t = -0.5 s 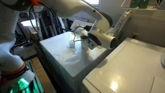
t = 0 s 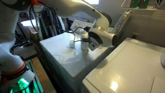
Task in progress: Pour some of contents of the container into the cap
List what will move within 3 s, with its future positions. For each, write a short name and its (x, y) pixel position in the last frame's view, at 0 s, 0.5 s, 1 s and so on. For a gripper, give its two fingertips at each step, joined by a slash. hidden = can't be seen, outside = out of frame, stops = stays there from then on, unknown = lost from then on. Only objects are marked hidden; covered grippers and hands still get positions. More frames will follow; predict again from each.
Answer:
gripper: (82, 41)/(84, 41) (80, 41)/(86, 42) (78, 44)/(85, 44) (79, 45)/(86, 45) (77, 37)/(83, 36) (71, 27)/(75, 24) (71, 24)/(71, 20)

